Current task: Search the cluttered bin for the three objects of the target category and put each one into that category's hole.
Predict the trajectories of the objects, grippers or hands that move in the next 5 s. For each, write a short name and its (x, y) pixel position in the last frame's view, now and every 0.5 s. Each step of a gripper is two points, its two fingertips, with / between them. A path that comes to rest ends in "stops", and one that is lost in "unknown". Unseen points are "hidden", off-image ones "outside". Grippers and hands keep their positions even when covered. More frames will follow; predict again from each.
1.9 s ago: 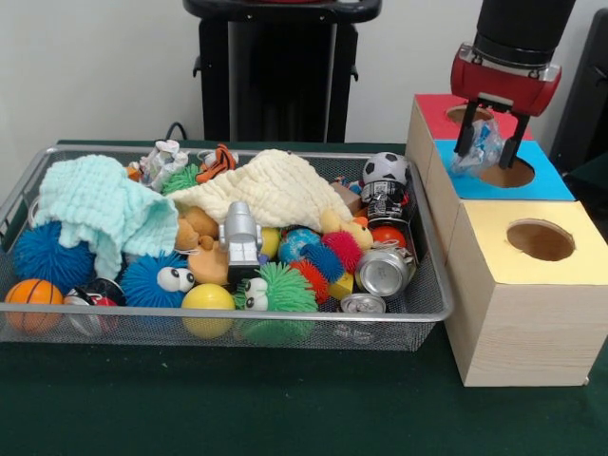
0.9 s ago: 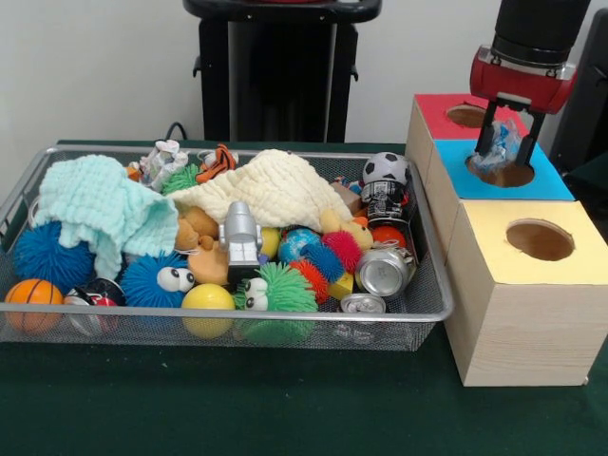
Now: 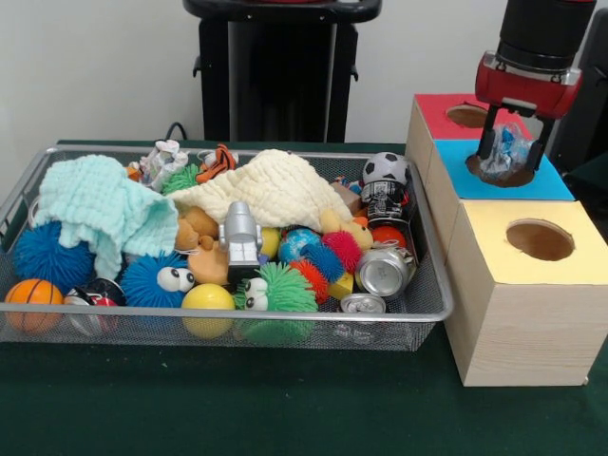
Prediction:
crumpled clear and blue plastic wrapper: (505, 152) (505, 152) (495, 155) (494, 128) (510, 114) (531, 115) (536, 117) (527, 119) (497, 129) (474, 136) (471, 134)
robot gripper: (482, 158)/(531, 169) (481, 158)/(530, 170) (470, 150)/(520, 163) (470, 124)/(520, 137) (485, 109)/(538, 122) (504, 109)/(560, 123) (508, 112)/(565, 126) (501, 113)/(558, 126) (471, 123)/(524, 137) (451, 130)/(500, 145) (450, 130)/(497, 145)

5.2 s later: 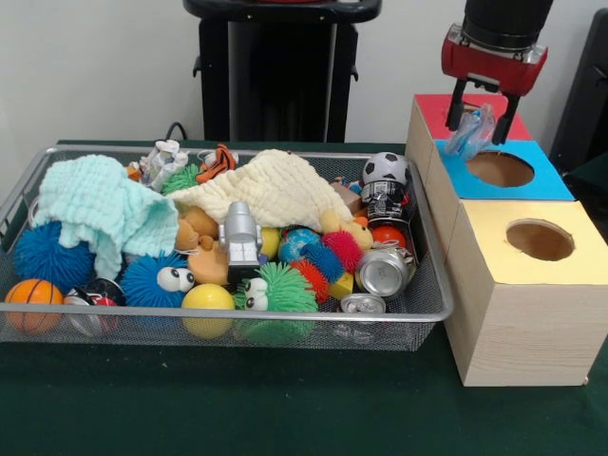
crumpled clear and blue plastic wrapper: (472, 132) (479, 129) (496, 128) (505, 130) (508, 126) (495, 132) (471, 155) (469, 153) (471, 145) (479, 142) (491, 142)
robot gripper: (451, 129)/(498, 143) (459, 126)/(505, 140) (474, 126)/(522, 139) (485, 127)/(534, 139) (488, 121)/(539, 134) (473, 128)/(524, 143) (446, 154)/(496, 170) (440, 165)/(490, 180) (442, 160)/(489, 175) (449, 158)/(495, 173) (460, 158)/(507, 172)

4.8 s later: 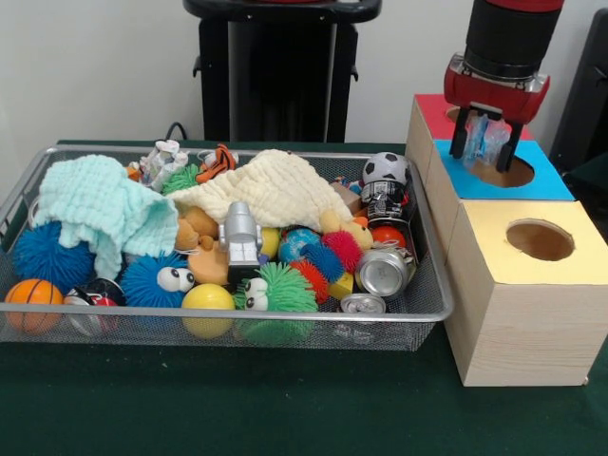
crumpled clear and blue plastic wrapper: (485, 141) (496, 143) (502, 145) (509, 158) (508, 166) (509, 169) (510, 168) (508, 169) (507, 168) (511, 155) (526, 117)
robot gripper: (455, 158)/(502, 172) (465, 158)/(512, 172) (470, 161)/(518, 174) (478, 172)/(526, 185) (478, 182)/(525, 194) (481, 186)/(523, 198) (484, 185)/(523, 196) (480, 183)/(524, 195) (475, 180)/(524, 193) (479, 166)/(528, 180) (493, 133)/(544, 146)

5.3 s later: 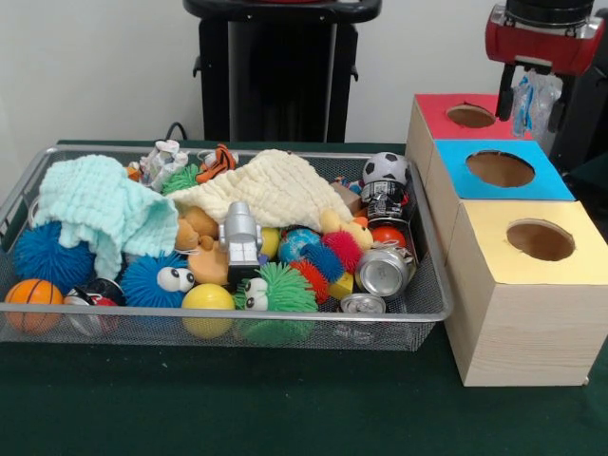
crumpled clear and blue plastic wrapper: (536, 103) (512, 105) (481, 108) (483, 105) (493, 98) (498, 94) (496, 95) (496, 93) (499, 91) (495, 95) (483, 114)
robot gripper: (502, 120)/(554, 132) (481, 121)/(533, 134) (450, 123)/(501, 138) (451, 119)/(503, 134) (462, 111)/(513, 125) (467, 106)/(519, 121) (469, 108)/(514, 121) (473, 107)/(512, 119) (472, 104)/(516, 117) (465, 106)/(515, 120) (454, 127)/(503, 141)

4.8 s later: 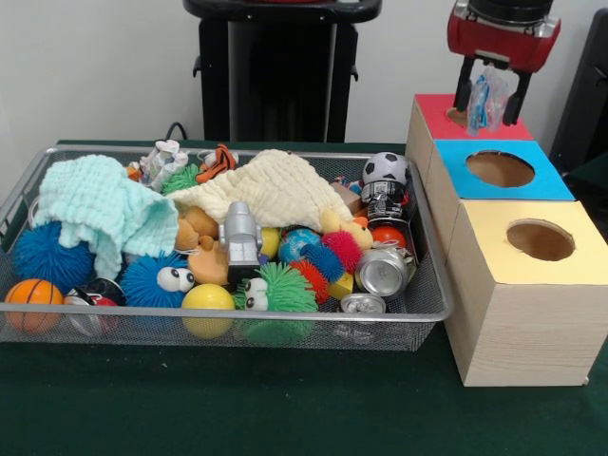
crumpled clear and blue plastic wrapper: (488, 100) (474, 136) (484, 132) (496, 127) (497, 122) (491, 115) hidden hidden hidden hidden hidden
robot gripper: (459, 110)/(509, 124) (447, 152)/(493, 166) (454, 149)/(502, 161) (467, 144)/(513, 155) (468, 139)/(514, 150) (461, 126)/(508, 139) (476, 108)/(526, 121) (498, 98)/(552, 109) (510, 86)/(568, 97) (454, 86)/(513, 100) (390, 89)/(447, 105)

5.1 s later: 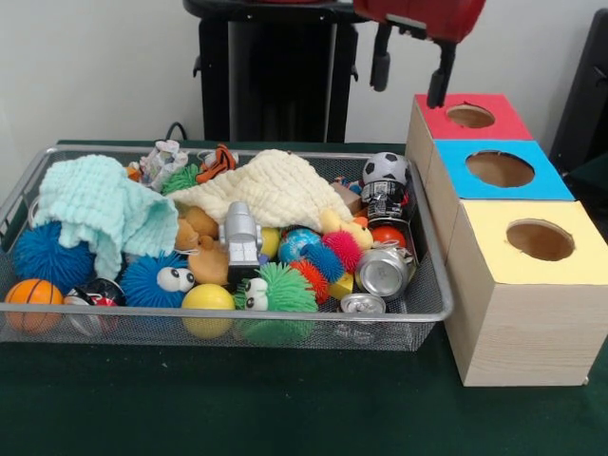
robot gripper: (378, 90)/(434, 106) (333, 100)/(383, 118) (277, 103)/(325, 122) (214, 113)/(261, 135) (143, 136)/(186, 159) (112, 148)/(155, 172) (116, 168)/(159, 189) (121, 194)/(164, 212) (120, 192)/(160, 209) (102, 196)/(141, 212) (95, 214)/(134, 229)

